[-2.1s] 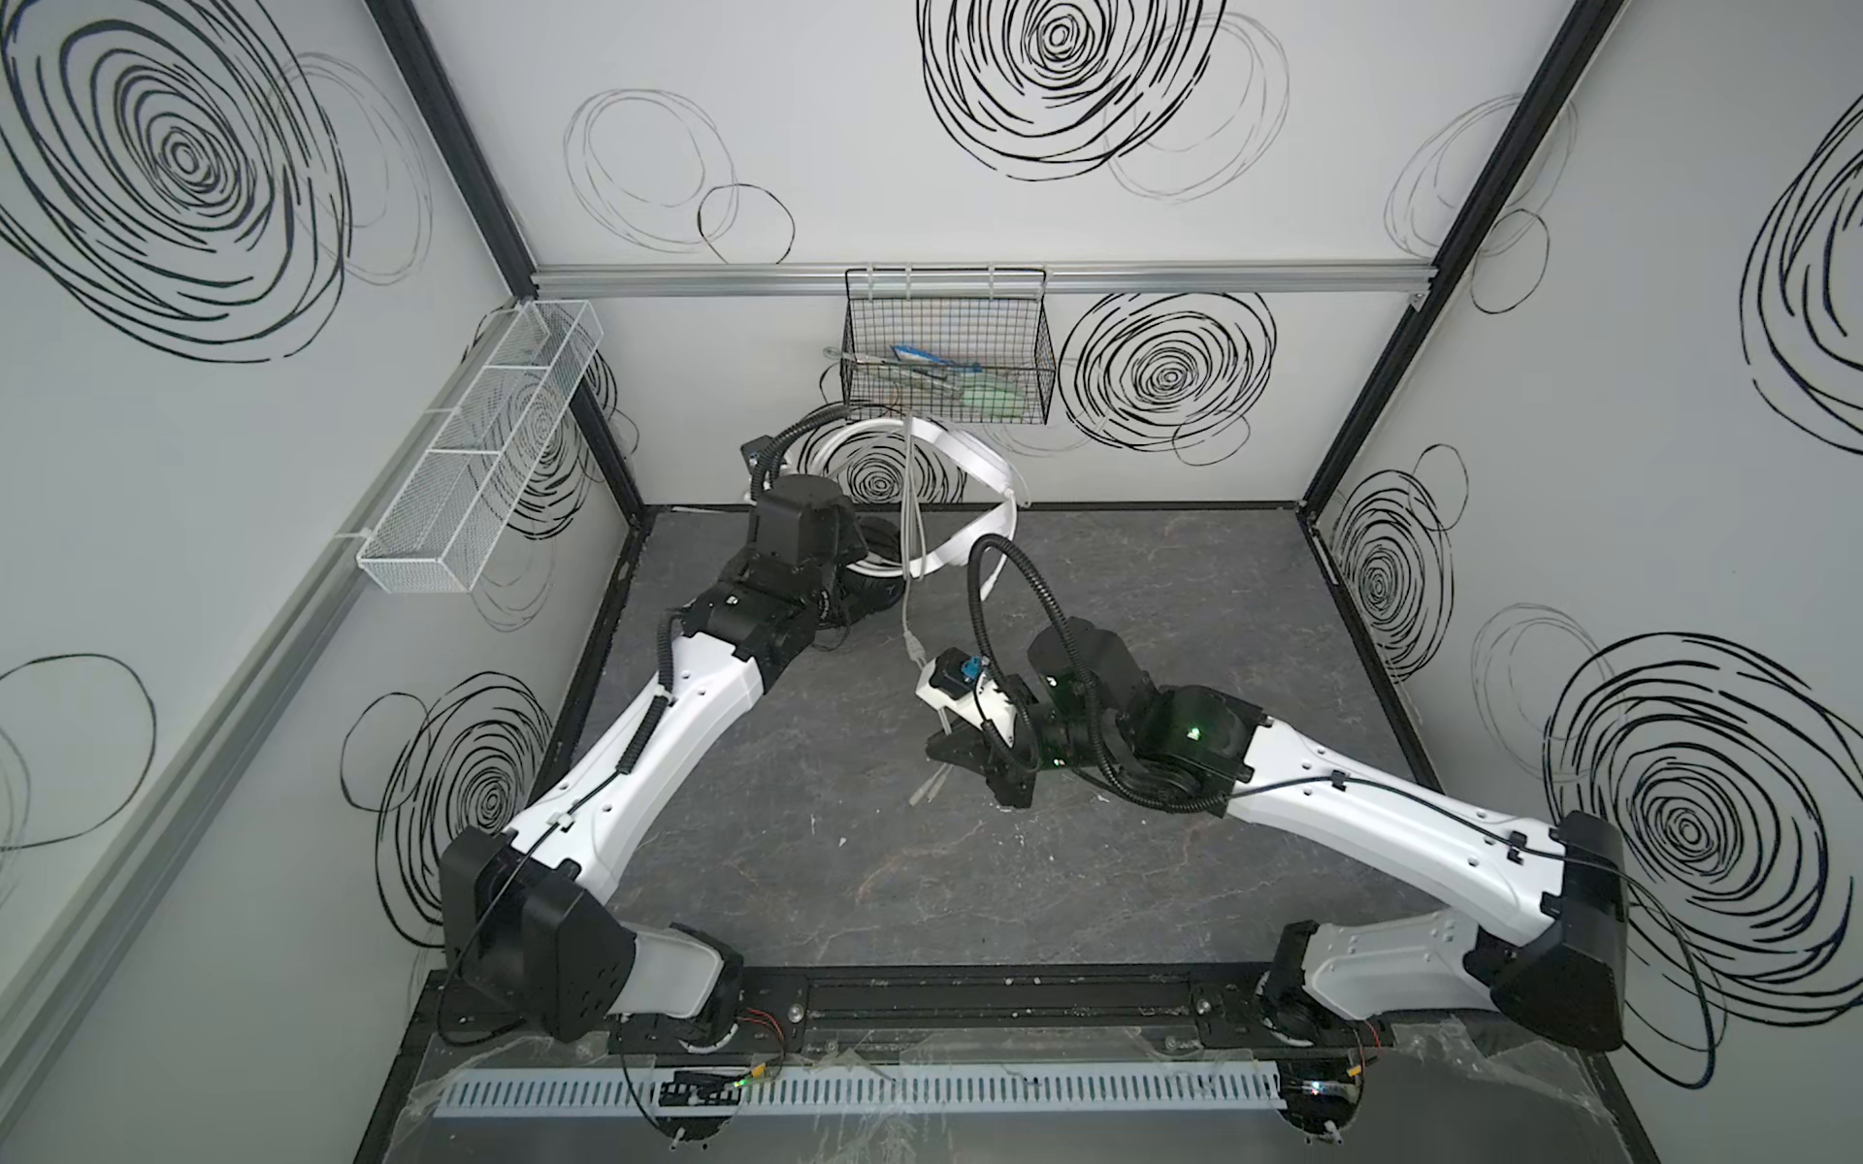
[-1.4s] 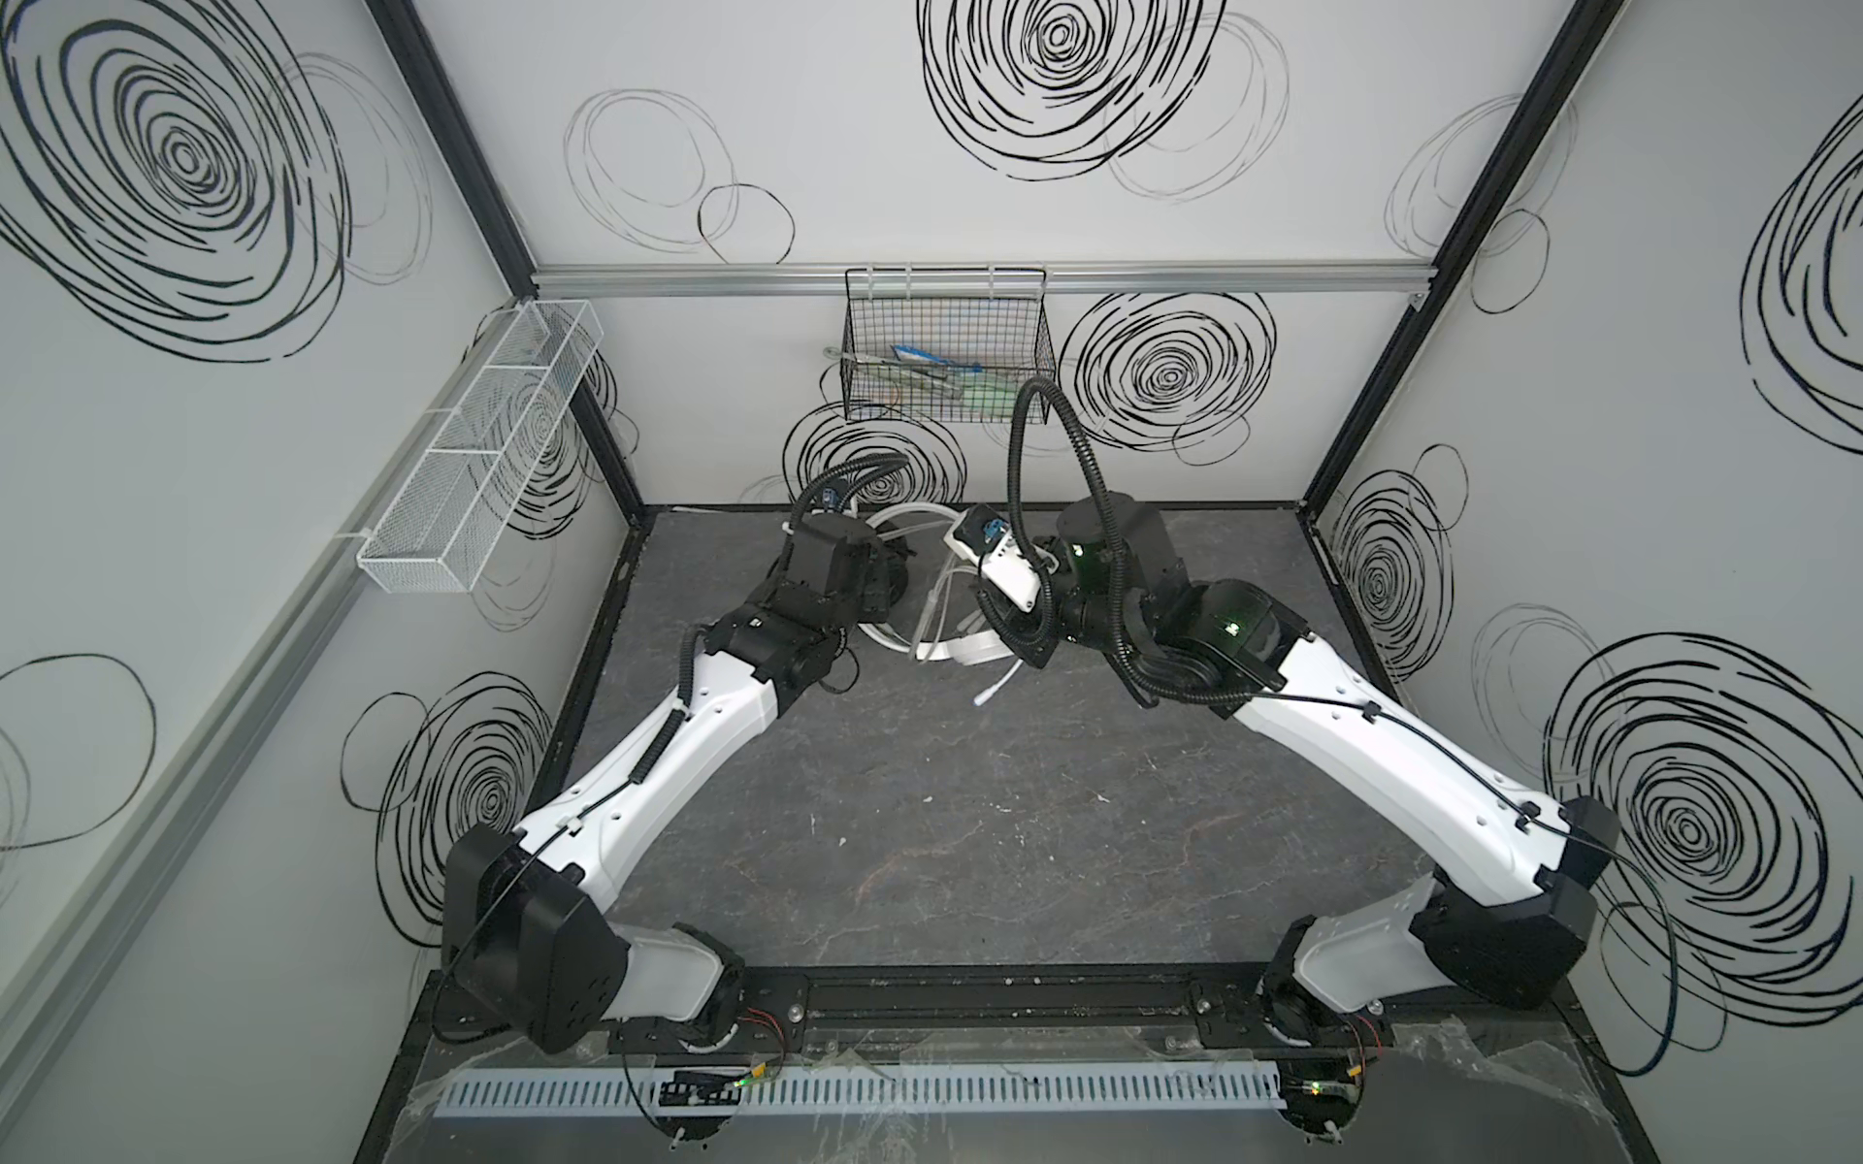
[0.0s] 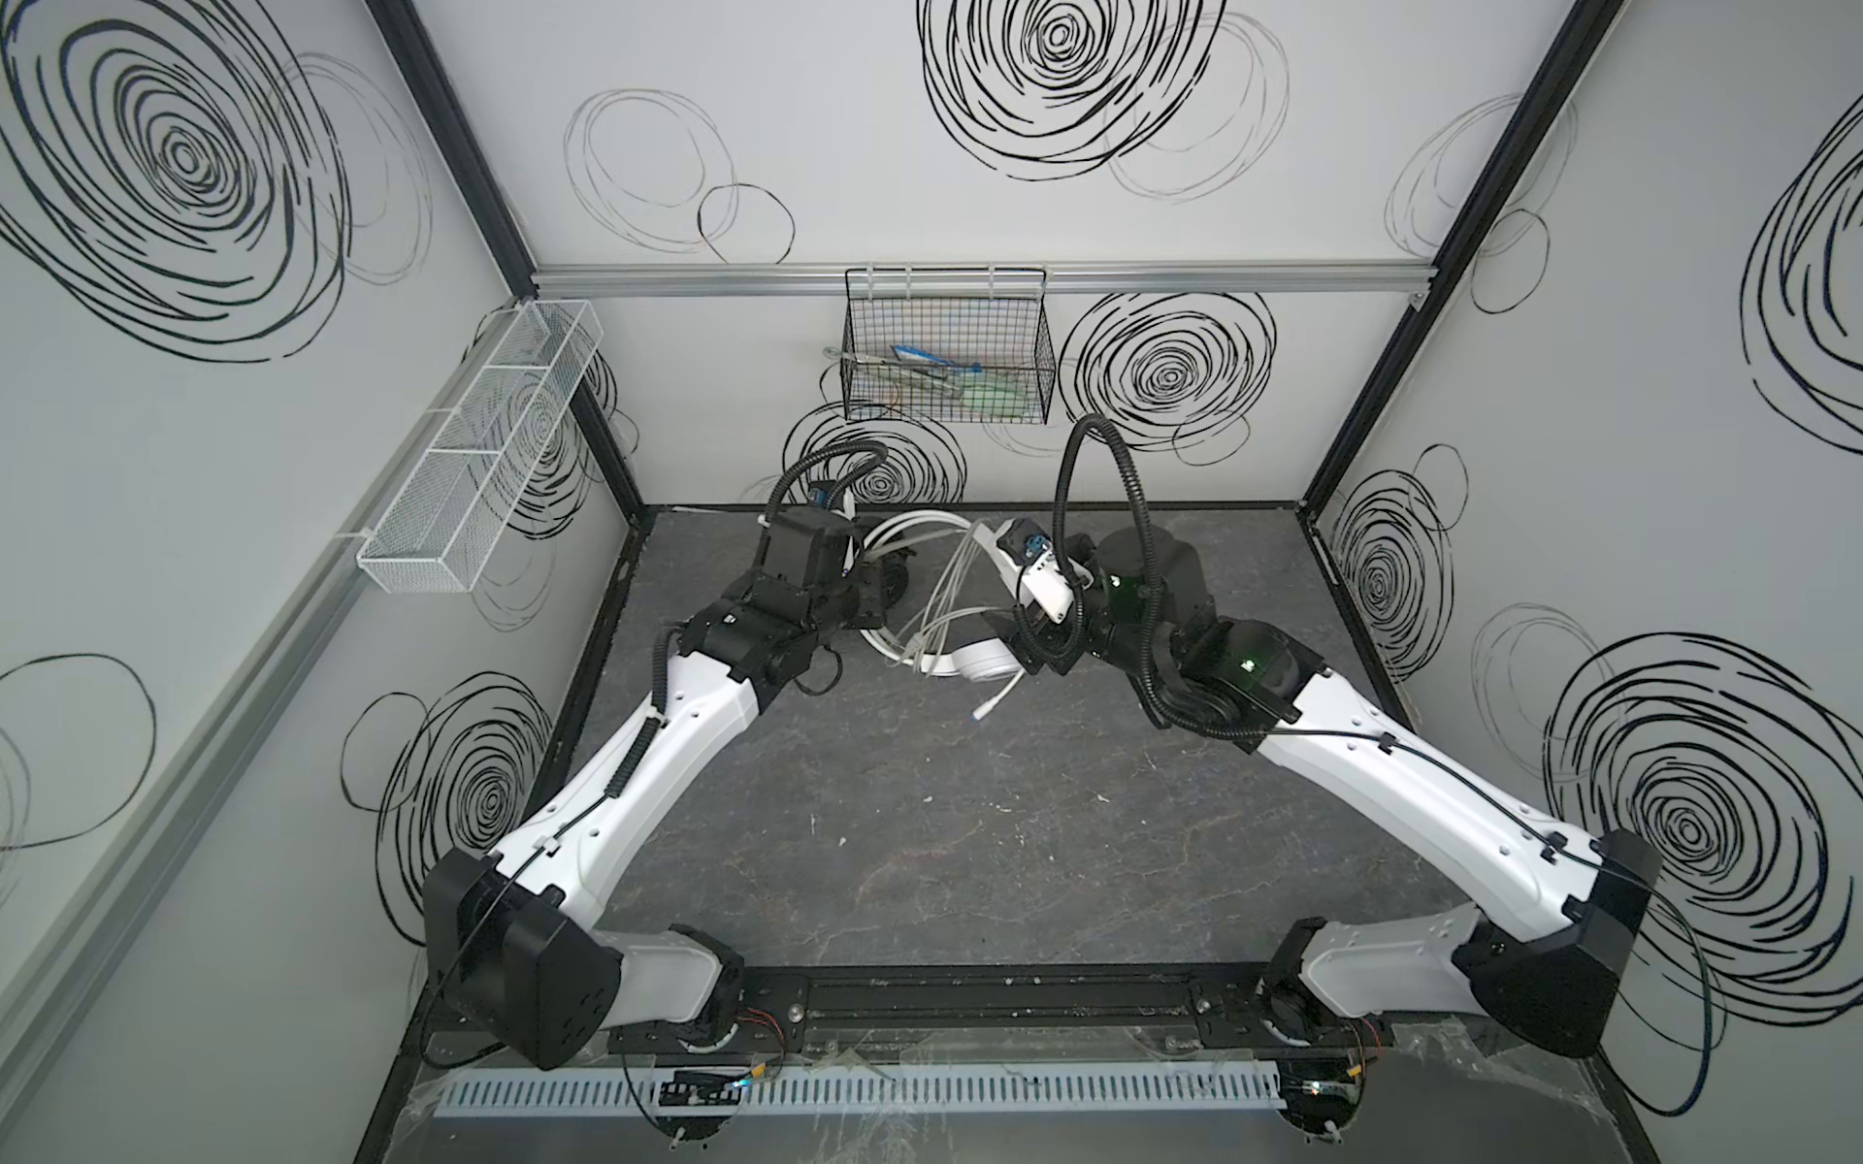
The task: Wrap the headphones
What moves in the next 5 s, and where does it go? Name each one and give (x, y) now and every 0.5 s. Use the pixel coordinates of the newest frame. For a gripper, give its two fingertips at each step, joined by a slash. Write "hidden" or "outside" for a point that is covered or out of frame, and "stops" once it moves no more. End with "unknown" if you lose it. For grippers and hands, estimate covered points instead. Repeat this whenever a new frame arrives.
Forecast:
white headphones with cable: (943, 602) (943, 605) (943, 608) (942, 608) (939, 604) (935, 601) (931, 599) (932, 594) (936, 575) (948, 548) (981, 540)
robot's right gripper: (986, 613)/(1037, 553) (996, 623)/(1051, 557) (1007, 623)/(1064, 557) (1001, 629)/(1054, 556) (1000, 629)/(1054, 554) (1009, 629)/(1065, 557) (1088, 583)/(1158, 540) (1098, 617)/(1158, 585) (1005, 730)/(1043, 668) (974, 714)/(1012, 654) (974, 673)/(1009, 625)

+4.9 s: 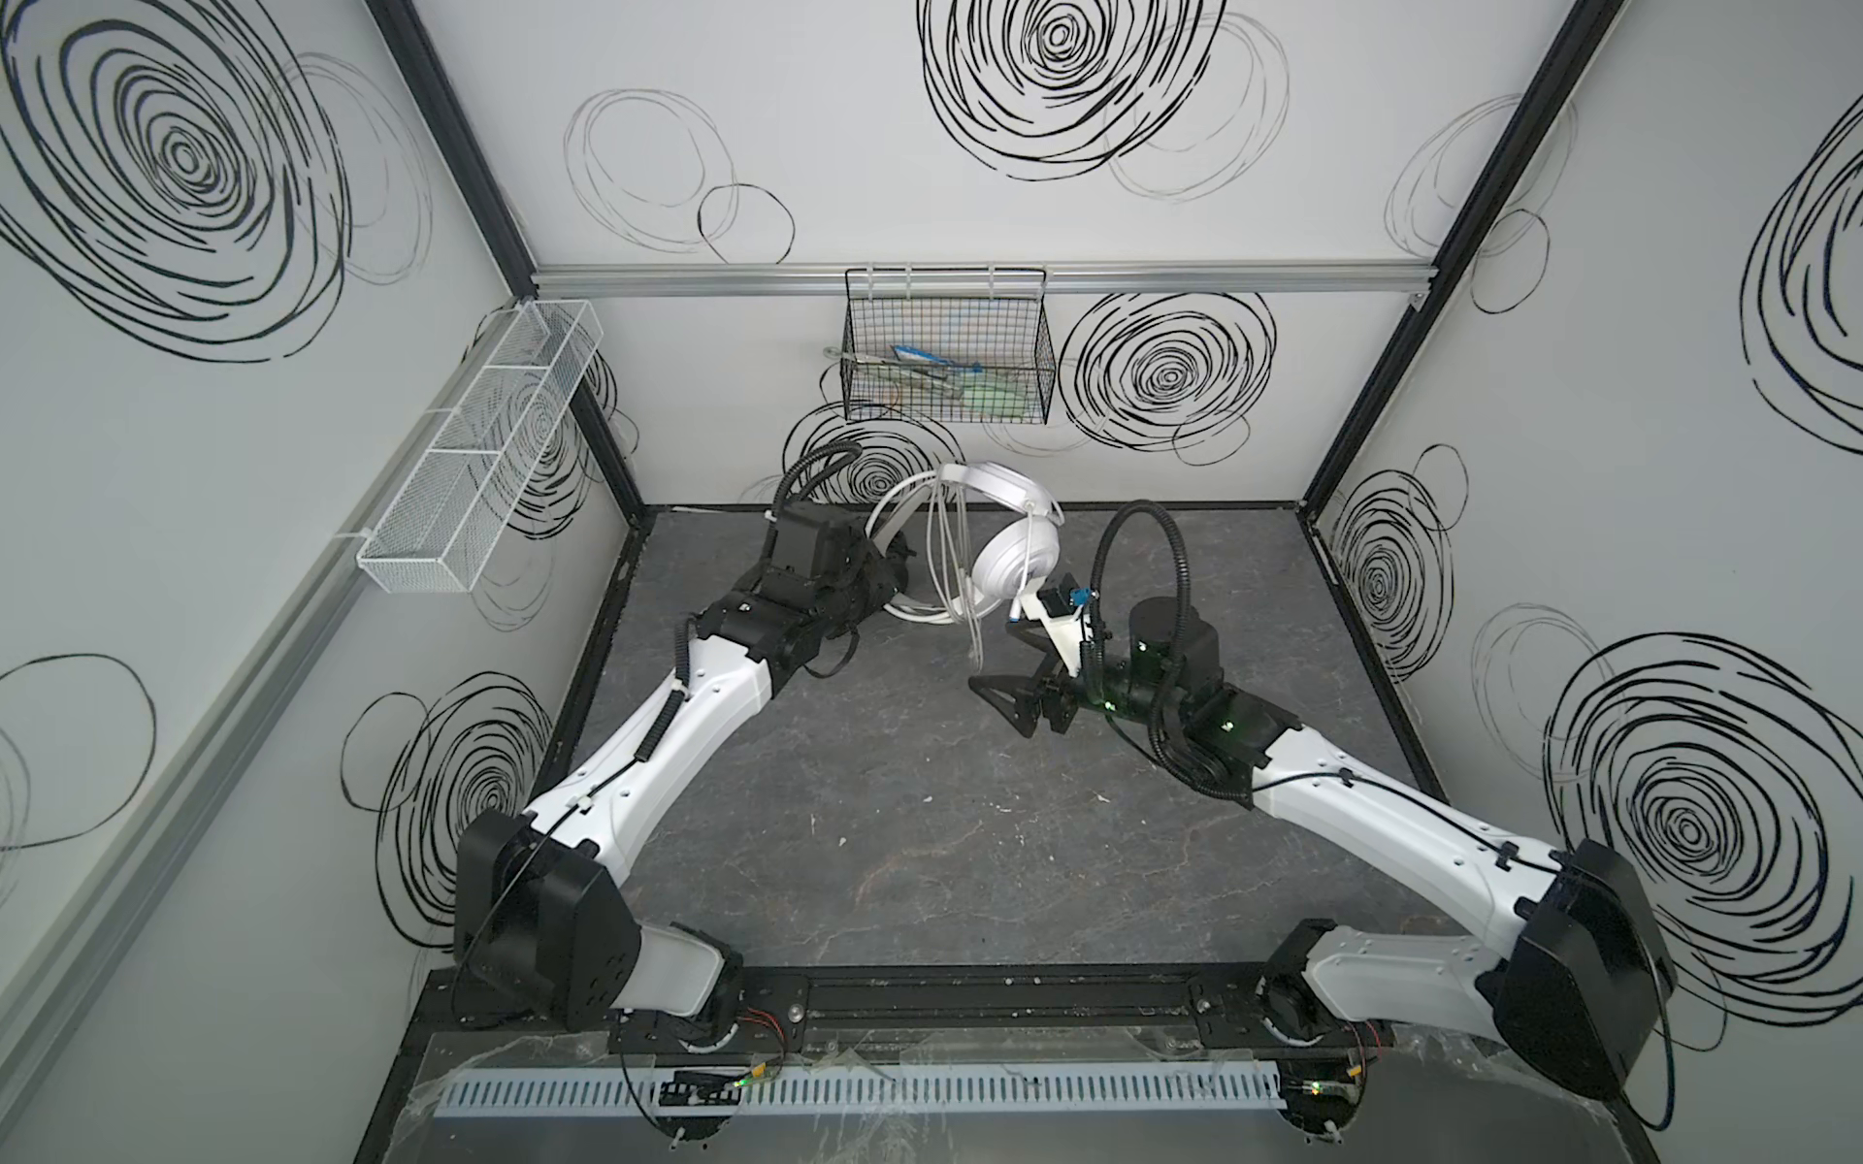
white headphones with cable: (972, 541) (997, 535) (992, 538) (976, 548) (987, 587) (1001, 624) (1016, 640) (1028, 651) (1026, 668) (1014, 668) (1025, 613)
robot's left gripper: (887, 575)/(889, 573) (920, 571)/(922, 569) (913, 568)/(915, 566) (881, 566)/(883, 565) (883, 589)/(886, 588) (901, 610)/(903, 610) (927, 609)/(930, 609) (941, 613)/(943, 613) (943, 622)/(945, 622) (923, 646)/(925, 646) (929, 613)/(932, 613)
robot's right gripper: (970, 682)/(1007, 629) (987, 651)/(1000, 632) (999, 647)/(1000, 645) (974, 683)/(975, 679) (955, 579)/(957, 575) (1027, 537)/(1029, 535) (1078, 531)/(1081, 529) (1084, 536)/(1089, 533) (1094, 541)/(1109, 535) (1085, 573)/(1129, 563) (1127, 547)/(1207, 533)

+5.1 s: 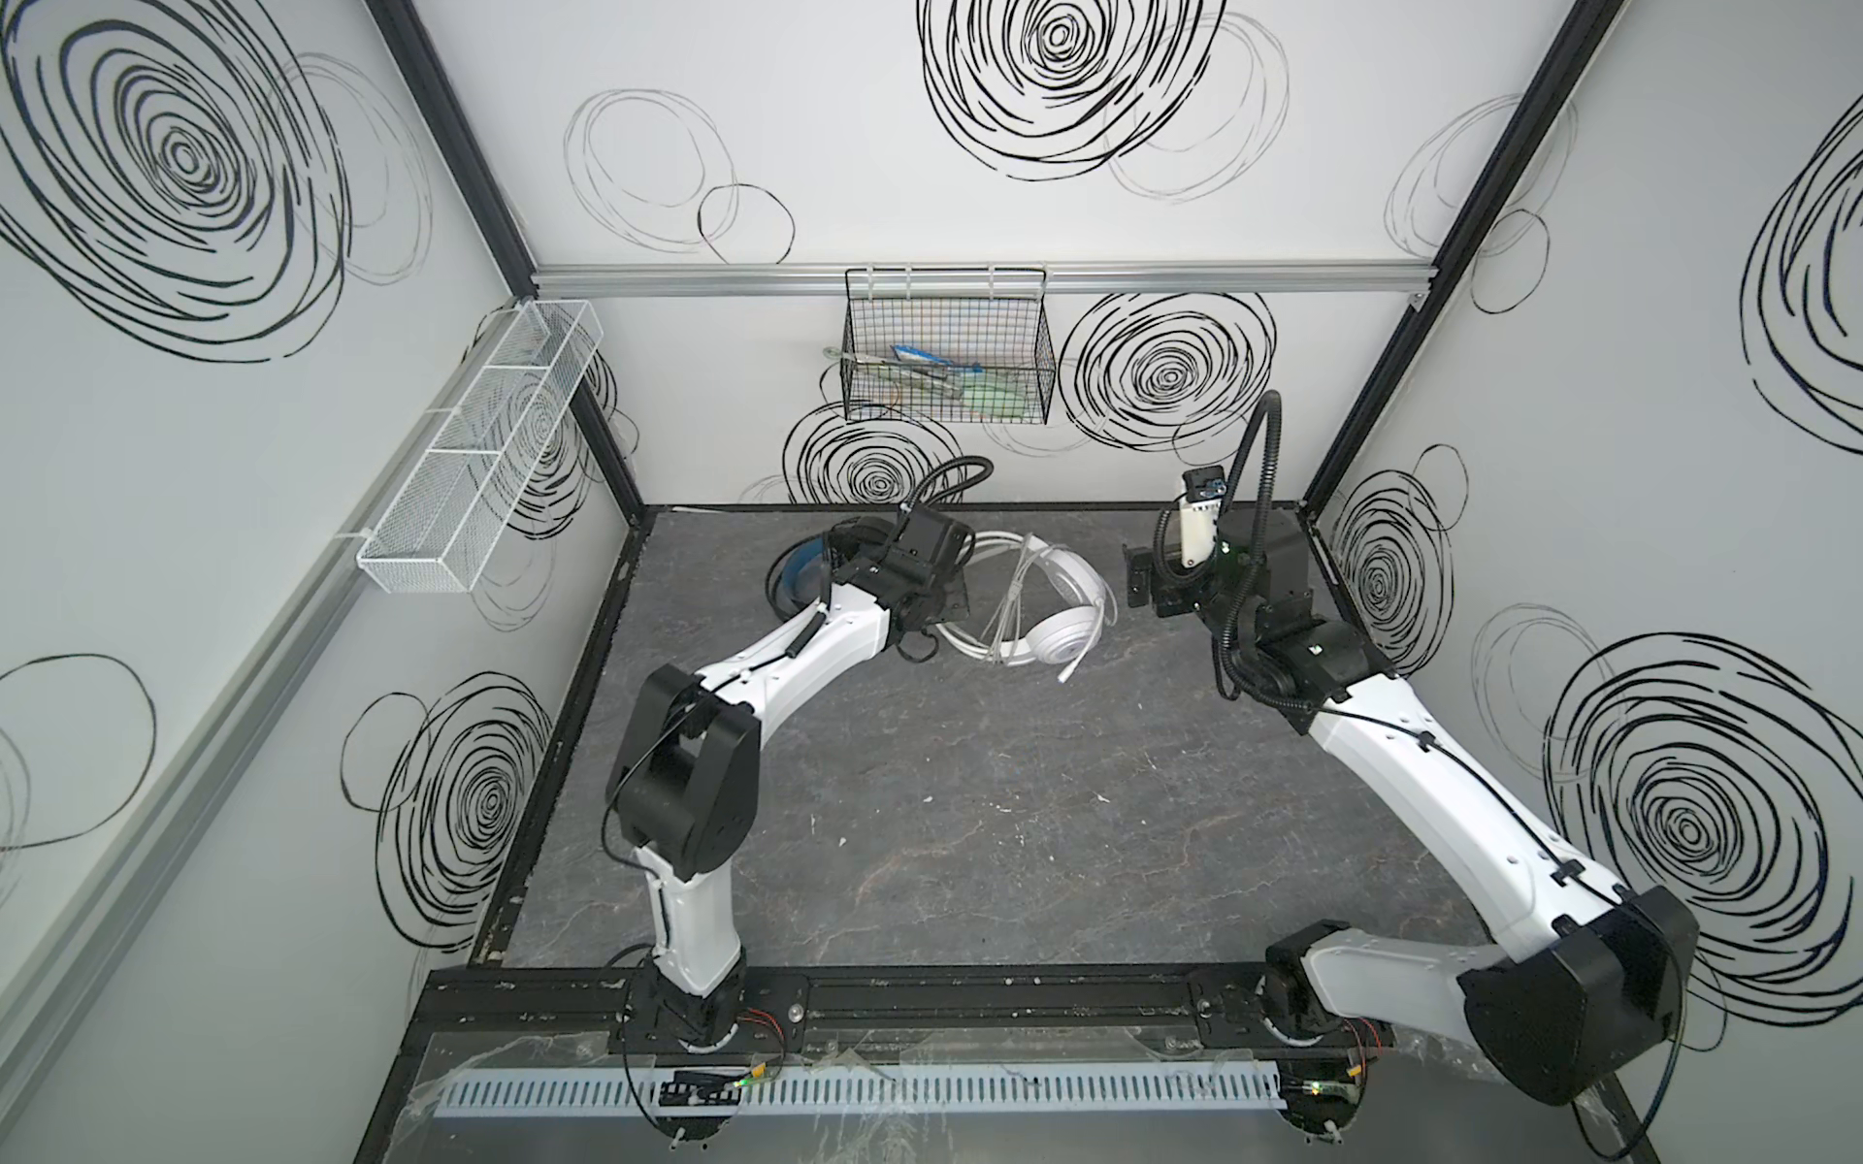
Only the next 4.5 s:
white headphones with cable: (1028, 602) (1037, 570) (1026, 562) (1029, 584) stops
robot's left gripper: (939, 595)/(941, 595) (954, 568)/(956, 568) (945, 566)/(947, 565) (951, 590)/(970, 583) (930, 562)/(989, 545) (894, 586)/(965, 587) (725, 656)/(798, 643) (703, 685)/(774, 673) (713, 672)/(783, 664) (711, 666)/(782, 658)
robot's right gripper: (1128, 547)/(1208, 533) (1121, 555)/(1202, 538) (1122, 555)/(1203, 538) (1122, 556)/(1202, 538) (1121, 546)/(1202, 531) (1208, 583)/(1281, 607) (1209, 641)/(1272, 669) (1199, 639)/(1265, 658) (1203, 659)/(1272, 673) (1209, 656)/(1279, 670)

